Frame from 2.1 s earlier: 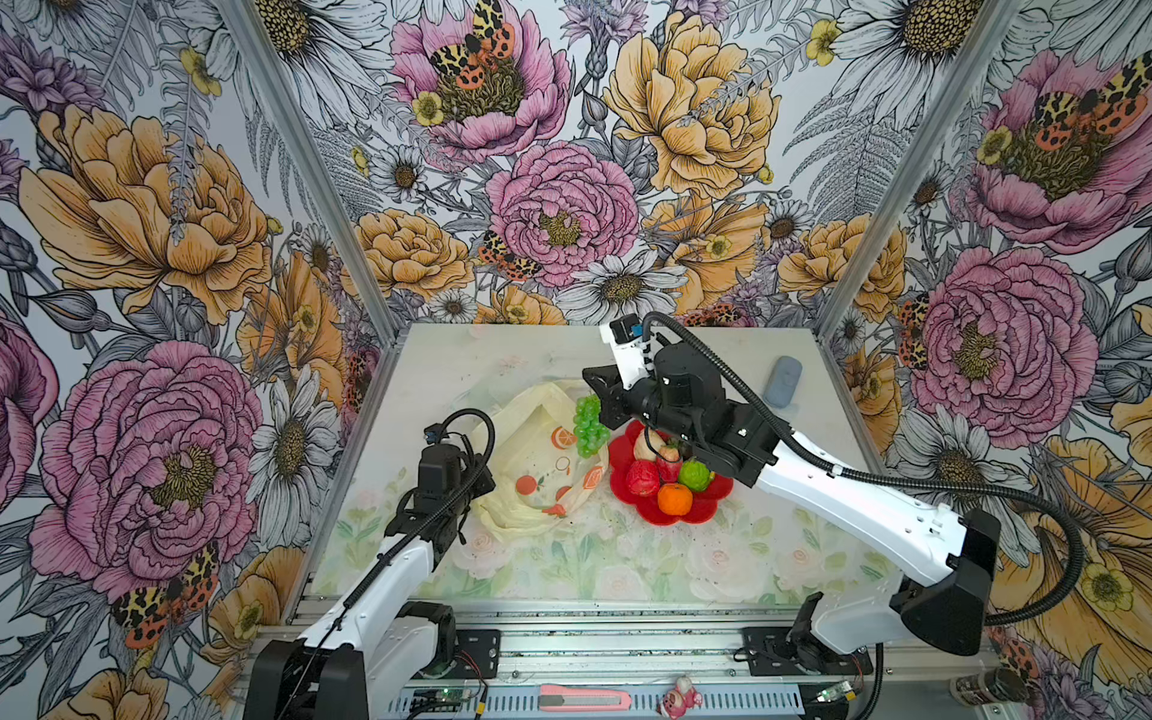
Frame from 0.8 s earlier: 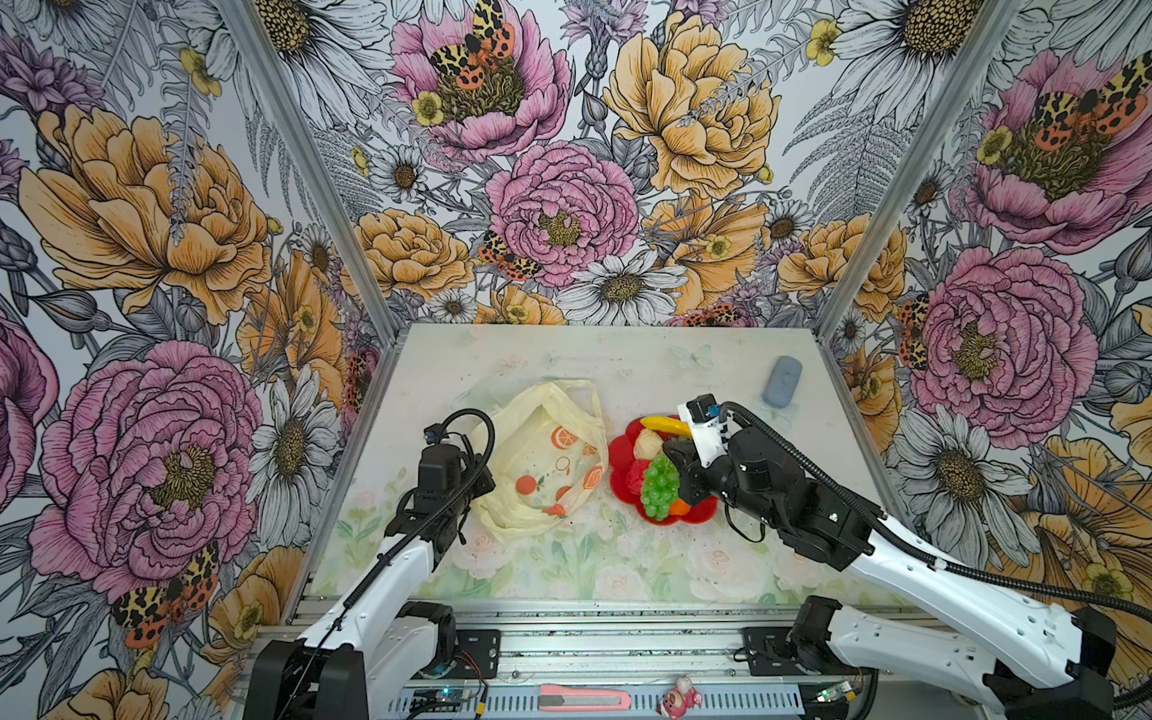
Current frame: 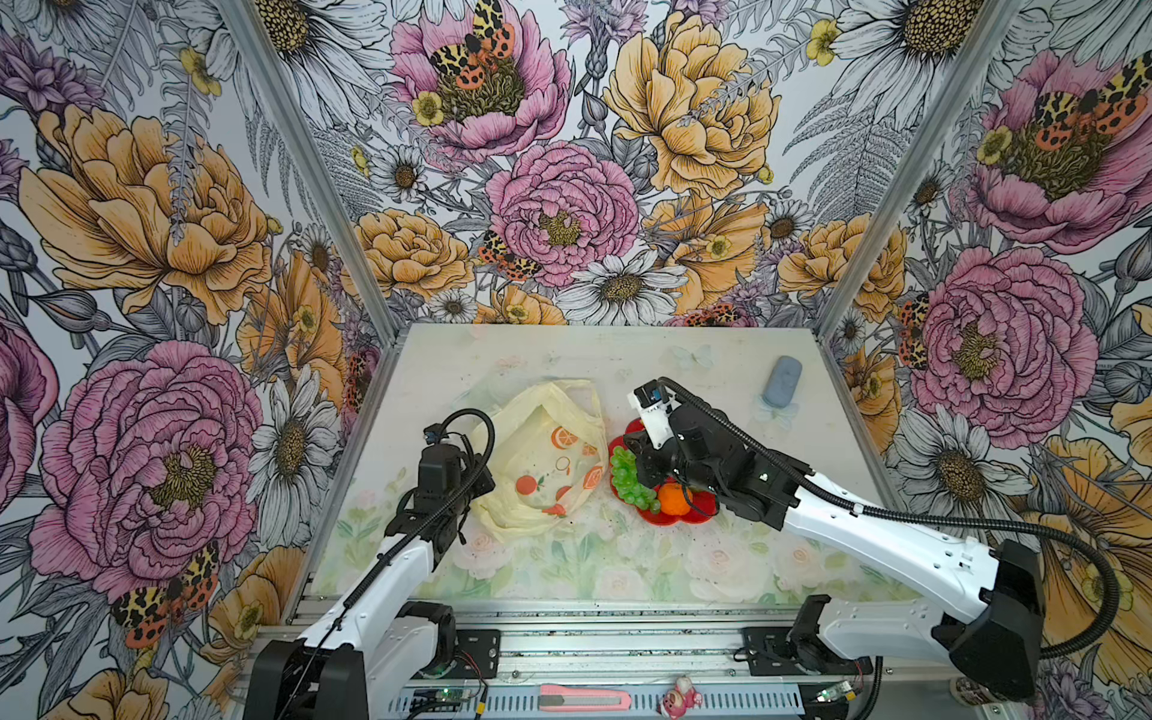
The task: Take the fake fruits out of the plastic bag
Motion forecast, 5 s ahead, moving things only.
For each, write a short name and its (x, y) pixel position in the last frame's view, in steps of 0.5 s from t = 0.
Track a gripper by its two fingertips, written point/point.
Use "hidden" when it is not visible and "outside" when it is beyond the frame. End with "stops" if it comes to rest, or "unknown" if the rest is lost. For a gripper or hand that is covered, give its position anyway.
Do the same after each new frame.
pale yellow plastic bag: (538, 457) (538, 457) (538, 457) (538, 457) (538, 457) (538, 457) (539, 450) (543, 399) (580, 360) (628, 353) (635, 353)
robot's left gripper: (479, 462)/(480, 462) (479, 462)/(480, 462) (480, 463)/(481, 462) (480, 463)/(481, 463) (480, 463)/(481, 463) (480, 463)/(481, 463) (478, 461)/(479, 461) (492, 374)/(493, 373) (549, 320)/(550, 320) (585, 322)/(588, 322) (563, 316)/(598, 312)
robot's right gripper: (625, 439)/(626, 439) (614, 428)/(615, 427) (627, 416)/(628, 416) (632, 417)/(634, 417) (637, 420)/(638, 420) (628, 417)/(646, 414) (664, 405)/(695, 401) (721, 437)/(759, 441) (720, 442)/(756, 448) (714, 452)/(749, 459) (705, 445)/(741, 452)

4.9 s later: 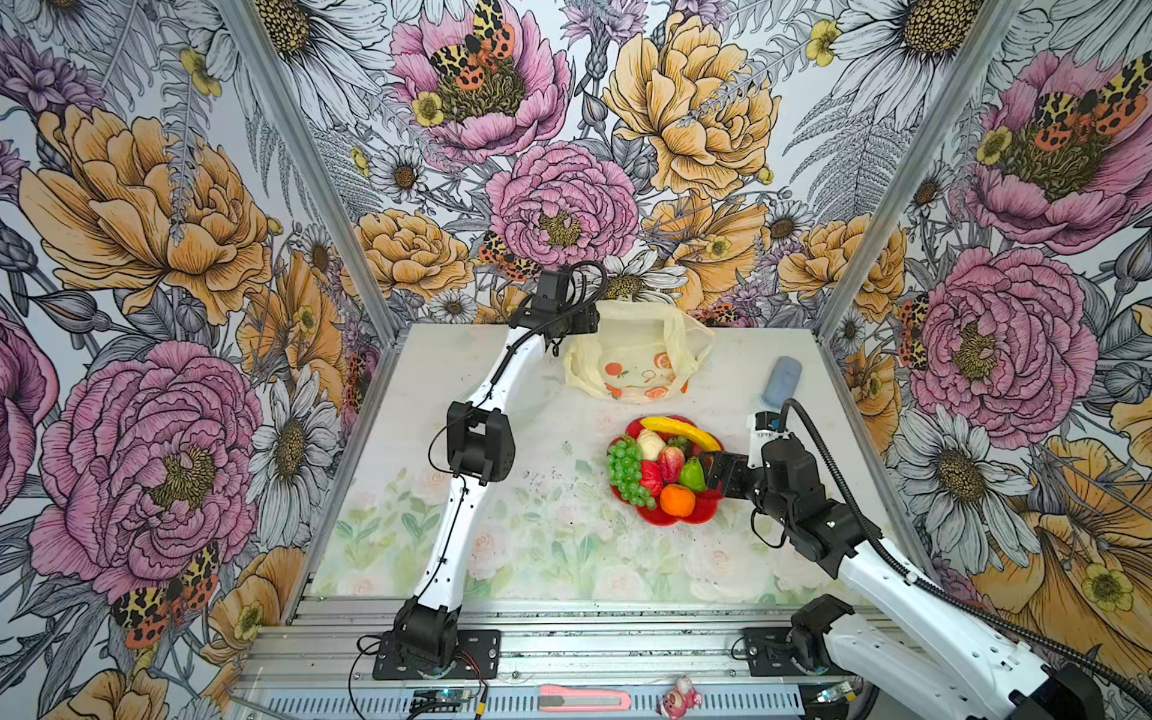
green grape bunch: (628, 472) (628, 472) (628, 472) (624, 471) (615, 470) (590, 466) (572, 463) stops
red bowl of fake fruit: (670, 472) (670, 472) (670, 472) (666, 471) (658, 470) (632, 466) (615, 463) stops
robot's left gripper: (570, 317)/(599, 314) (535, 317)/(577, 309) (495, 447)/(537, 437) (497, 452)/(541, 449) (476, 446)/(522, 440) (475, 450)/(521, 444) (474, 451)/(520, 445) (475, 452)/(520, 446) (445, 451)/(493, 436) (403, 432)/(453, 411) (418, 434)/(467, 425)
robot's right gripper: (701, 454)/(738, 459) (738, 435)/(772, 452) (721, 437)/(753, 458) (694, 446)/(725, 465) (677, 447)/(707, 466) (647, 451)/(678, 468) (624, 445)/(655, 460) (637, 437)/(671, 450) (688, 406)/(726, 415) (730, 411)/(780, 414) (739, 434)/(788, 435)

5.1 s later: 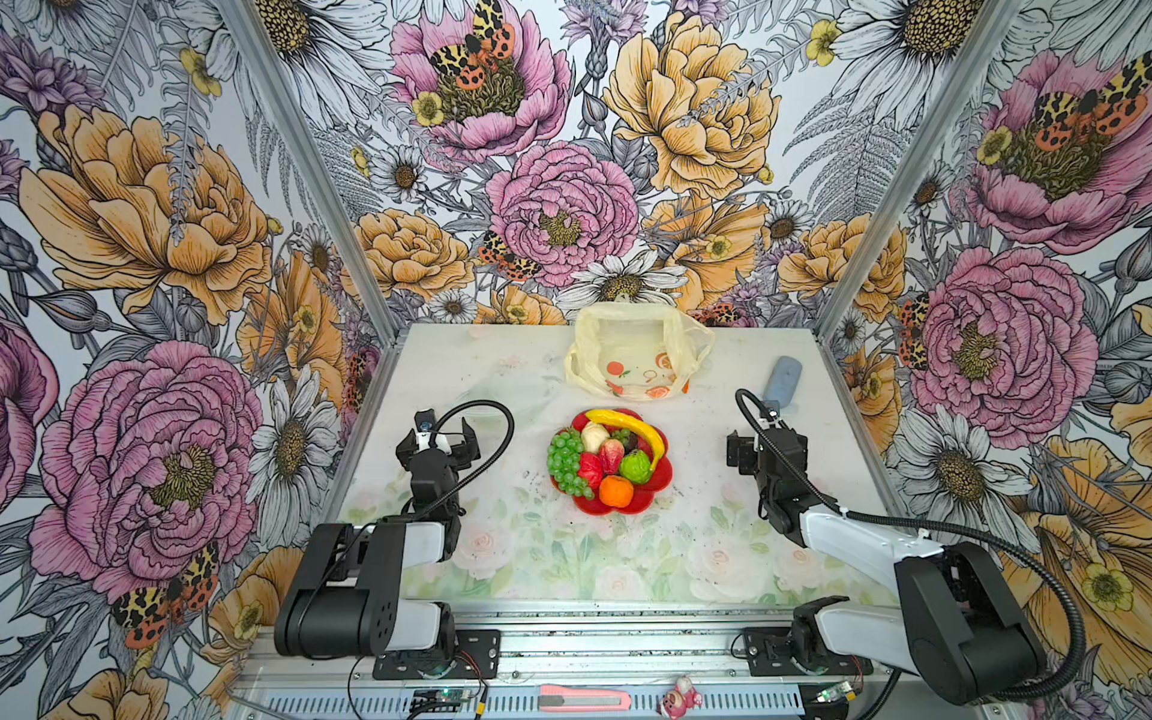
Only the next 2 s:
robot's right gripper: (736, 434)/(785, 434) (738, 421)/(785, 418) (754, 419)/(800, 425) (755, 419)/(802, 426) unknown

